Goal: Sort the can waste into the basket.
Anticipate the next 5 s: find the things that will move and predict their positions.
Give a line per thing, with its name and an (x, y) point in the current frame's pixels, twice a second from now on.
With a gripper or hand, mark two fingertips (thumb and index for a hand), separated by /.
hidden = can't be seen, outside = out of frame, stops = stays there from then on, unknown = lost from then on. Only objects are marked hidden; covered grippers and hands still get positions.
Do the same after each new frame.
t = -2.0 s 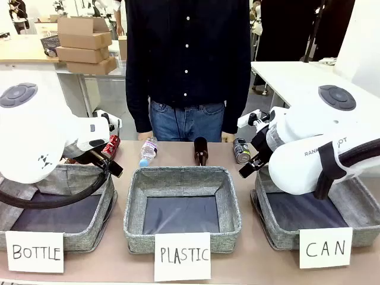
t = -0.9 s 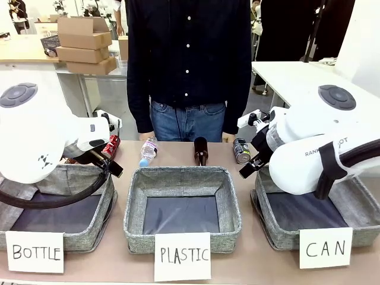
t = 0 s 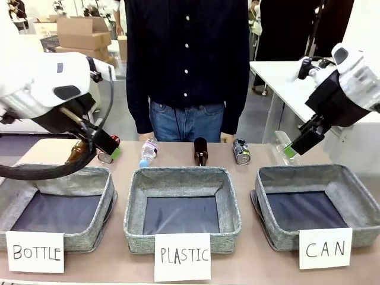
brown glass bottle: (80, 149) (80, 149) (80, 149) (80, 149) (80, 149) (98, 119) (142, 45) (166, 1) (104, 96) (60, 205) (62, 208)
hand on the left: (151, 142)/(146, 148) (151, 142)/(146, 148) (150, 142)/(145, 148) (151, 126)/(148, 132) (127, 119)/(119, 125) (102, 118)/(90, 120) (139, 44)/(142, 45) (155, 0)/(170, 0) (107, 97)/(94, 86) (80, 193)/(58, 196) (116, 165)/(103, 170)
hand on the right: (222, 142)/(226, 149) (222, 142)/(226, 149) (221, 142)/(226, 148) (221, 142)/(225, 148) (221, 142)/(225, 148) (220, 141)/(224, 148) (219, 142)/(223, 148) (218, 142)/(222, 149) (219, 140)/(223, 146) (218, 138)/(221, 143) (213, 139)/(217, 145)
robot's left gripper: (116, 153)/(90, 137) (132, 156)/(112, 143) (51, 85)/(66, 106) outside/(9, 114) outside/(11, 110) stops
robot's right gripper: (303, 131)/(287, 151) (302, 138)/(284, 151) (314, 140)/(313, 122) (361, 116)/(370, 83) (356, 121)/(365, 87) (340, 121)/(337, 92) (289, 129)/(267, 122) (285, 134)/(262, 129) (258, 145)/(237, 143) (252, 152)/(230, 153) (254, 154)/(231, 155)

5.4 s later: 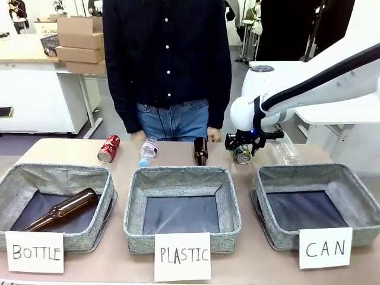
brown glass bottle: (201, 151) (201, 151) (201, 151) (200, 151) (181, 37) (180, 4) (181, 7) (123, 28) (46, 177) (33, 210) (38, 211)
black and silver can: (242, 151) (242, 151) (243, 151) (249, 136) (294, 147) (325, 164) (322, 173) (324, 211) stops
hand on the left: (144, 142)/(140, 148) (142, 142)/(137, 148) (148, 142)/(144, 148) (152, 140)/(147, 147) (151, 140)/(146, 147) (168, 118)/(164, 127) (173, 0)/(183, 1) (134, 27)/(122, 41) (53, 178)/(30, 180) (64, 134)/(44, 135) (130, 135)/(123, 141)
hand on the right: (210, 140)/(214, 146) (210, 141)/(215, 147) (197, 124)/(199, 129) (192, 146)/(202, 151) (178, 33)/(180, 36) (179, 0)/(178, 2) (188, 3)/(195, 0) (223, 142)/(227, 147) (217, 136)/(218, 140) (214, 140)/(218, 144) (209, 142)/(213, 147)
robot's right gripper: (251, 156)/(233, 156) (246, 158)/(236, 158) (248, 158)/(236, 158) (252, 145)/(240, 145) (309, 151)/(301, 153) (336, 171)/(328, 175) (336, 170)/(325, 175) (338, 165)/(321, 171) (325, 156)/(311, 152) (324, 118)/(332, 89) (323, 126)/(325, 100)

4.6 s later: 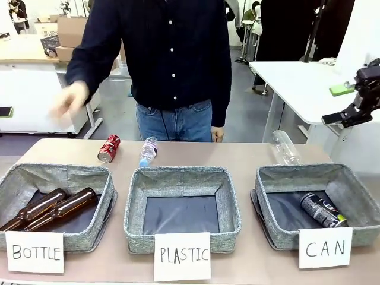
large clear plastic bottle: (286, 150) (286, 150) (286, 150) (286, 150) (286, 150) (271, 133) (196, 49) (185, 10) (179, 137) (178, 208) (181, 210)
hand on the left: (71, 115)/(52, 118) (145, 140)/(141, 147) (145, 141)/(140, 148) (145, 142)/(140, 148) (151, 141)/(146, 148) (153, 140)/(148, 147) (151, 141)/(146, 148) (149, 141)/(145, 148) (147, 140)/(143, 147) stops
hand on the right: (214, 141)/(218, 145) (207, 142)/(211, 148) (209, 142)/(213, 148) (211, 142)/(215, 148) (258, 125)/(273, 126) (260, 134)/(279, 133) (206, 45)/(192, 53) (191, 5)/(185, 7) (184, 120)/(186, 130) (183, 177)/(190, 192) (201, 140)/(207, 148)
robot's left gripper: outside/(10, 110) outside/(10, 110) outside/(10, 110) outside/(12, 113) (58, 92)/(40, 102) (77, 114)/(51, 117) (81, 114)/(56, 116) (106, 133)/(83, 133) (110, 145)/(88, 145) (114, 151)/(93, 151) (118, 158)/(98, 157)
robot's right gripper: (324, 120)/(331, 91) (323, 126)/(326, 100) stops

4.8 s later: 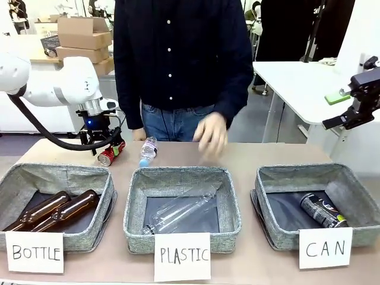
red soda can: (111, 152) (113, 153) (110, 153) (106, 143) (102, 132) (55, 137) (59, 138) (121, 135) (233, 154) (296, 177) (302, 191)
small water bottle with blue cap: (148, 151) (148, 151) (148, 151) (148, 151) (148, 151) (148, 151) (160, 119) (179, 8) hidden (181, 8) (182, 8)
hand on the left: (145, 140)/(140, 147) (147, 141)/(141, 148) (142, 141)/(137, 148) (146, 138)/(141, 144) (150, 136)/(145, 140) (159, 148)/(139, 153) (169, 116)/(153, 128) (172, 0)/(180, 0) outside (173, 0)/(181, 0) (174, 0)/(183, 0)
hand on the right: (194, 140)/(201, 150) (212, 141)/(216, 147) (207, 140)/(211, 146) (208, 141)/(212, 147) (209, 141)/(213, 147) (217, 142)/(221, 149) stops
robot's left gripper: (116, 155)/(95, 155) (115, 161)/(105, 160) (113, 160)/(107, 160) (115, 159)/(106, 159) (108, 141)/(99, 142) (55, 147)/(51, 146) (63, 148)/(58, 147) (125, 149)/(126, 144) (228, 166)/(229, 157) (291, 188)/(289, 178) (309, 167)/(302, 158)
robot's right gripper: (324, 125)/(327, 100) (324, 125)/(327, 100) (324, 125)/(327, 100) (324, 125)/(327, 100) (324, 125)/(327, 100) (324, 125)/(327, 100) (324, 125)/(327, 100) (367, 99)/(367, 74) outside outside outside

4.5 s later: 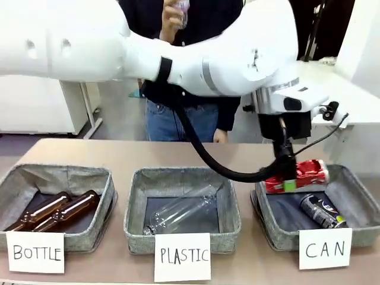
red soda can: (296, 177) (302, 191) (309, 206) (316, 220) stops
small water bottle with blue cap: (181, 8) (182, 8) (183, 9) (183, 9) hidden (182, 9) (183, 9) (183, 9) hidden (182, 11) (168, 78)
hand on the left: (173, 0)/(181, 0) (174, 0)/(183, 0) (174, 0)/(184, 1) (175, 0)/(186, 1) outside (175, 0)/(185, 0) (175, 0)/(185, 0) (175, 0)/(185, 1) outside (173, 1)/(183, 3) (168, 67)/(164, 74)
robot's left gripper: (291, 188)/(289, 178) (309, 167)/(302, 158) (308, 177)/(299, 161) (308, 177)/(296, 157) (229, 145)/(216, 129) (274, 167)/(244, 167) (274, 169)/(244, 168) (273, 167)/(243, 166) (250, 112)/(218, 121) (129, 79)/(120, 112) (86, 79)/(91, 116)
robot's right gripper: outside outside outside outside outside (346, 94)/(340, 66) (350, 93)/(344, 65) (350, 93)/(345, 66) (347, 97)/(342, 69) (322, 99)/(317, 70) (295, 94)/(289, 63)

